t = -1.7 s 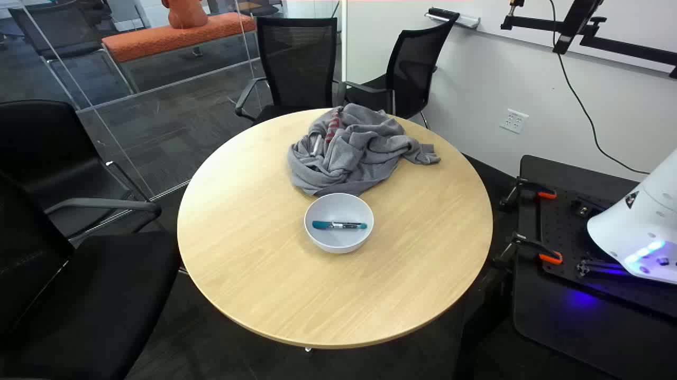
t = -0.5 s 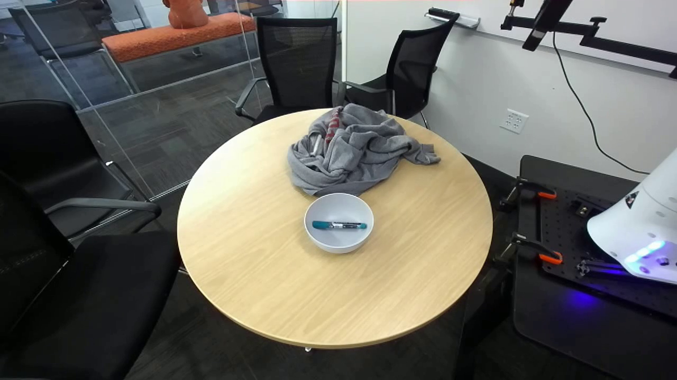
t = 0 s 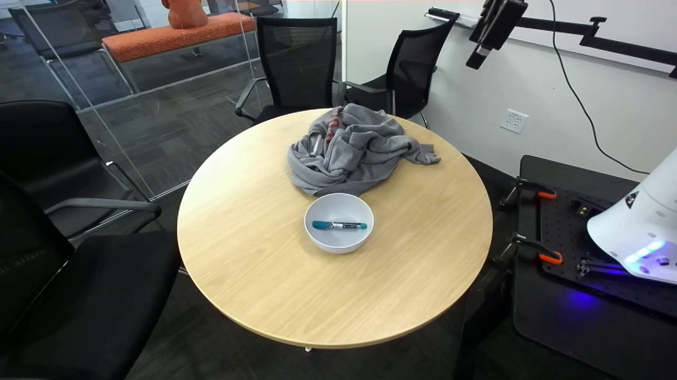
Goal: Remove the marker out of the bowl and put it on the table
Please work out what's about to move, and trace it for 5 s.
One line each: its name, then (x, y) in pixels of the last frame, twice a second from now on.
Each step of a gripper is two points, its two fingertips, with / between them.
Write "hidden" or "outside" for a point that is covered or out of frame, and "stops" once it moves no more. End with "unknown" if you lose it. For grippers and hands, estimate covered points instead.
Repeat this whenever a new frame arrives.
gripper: (473, 41)/(472, 64) (417, 68)/(418, 95) (382, 113)/(386, 143) (369, 149)/(375, 180) (361, 170)/(368, 201) (358, 186)/(365, 216) (358, 186)/(364, 216) (350, 194)/(356, 223) (342, 202)/(346, 231) (338, 206)/(341, 234) (335, 211)/(337, 238)

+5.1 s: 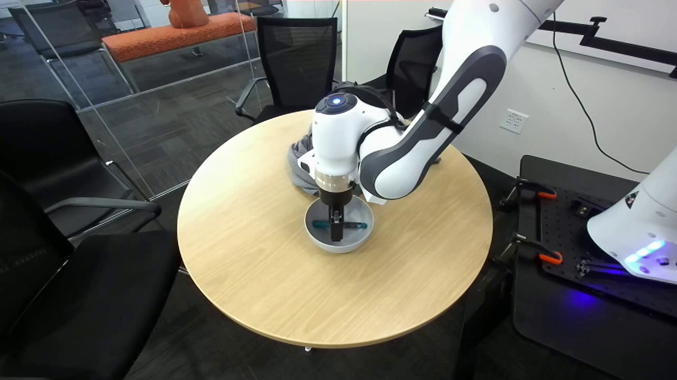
teal and black marker: (340, 225) (337, 216) (335, 208) (333, 198) (362, 177) (394, 175) (415, 181) (422, 188) (416, 198) (413, 206) (404, 211)
gripper: (335, 213)/(336, 238) (334, 223)/(335, 233) (331, 221)/(332, 227) (329, 196)/(328, 202) (355, 173)/(354, 178) (392, 171)/(389, 176) (413, 175)/(409, 179) (425, 185)/(420, 188) (415, 195)/(410, 198) (414, 199)/(406, 203) (419, 192)/(399, 201)

